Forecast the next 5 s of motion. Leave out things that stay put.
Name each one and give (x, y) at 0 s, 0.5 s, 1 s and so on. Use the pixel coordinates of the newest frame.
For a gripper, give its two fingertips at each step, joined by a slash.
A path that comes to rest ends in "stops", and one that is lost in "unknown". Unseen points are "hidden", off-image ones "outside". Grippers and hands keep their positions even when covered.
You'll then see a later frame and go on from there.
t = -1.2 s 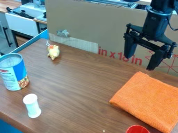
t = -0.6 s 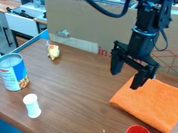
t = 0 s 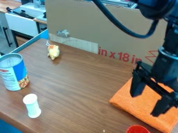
small red cup: (138, 132) (138, 132) (138, 132) (138, 132) (135, 132) hidden (130, 122) (107, 100) (67, 85) (59, 88) (59, 88)
black robot gripper: (134, 96)/(154, 116) (131, 109)/(151, 128) (118, 121)/(140, 132) (113, 124)/(134, 132) (112, 128)/(132, 132) (117, 132)/(125, 132) (117, 122)/(121, 124) (94, 95)/(98, 97) (55, 82)/(59, 84) (49, 86)/(53, 87) (48, 86)/(53, 88)

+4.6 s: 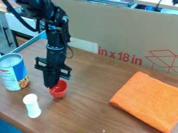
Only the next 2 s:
black robot gripper: (48, 87)/(52, 88) (48, 86)/(53, 87) (46, 80)/(55, 83) (42, 61)/(60, 67) (45, 41)/(63, 48)

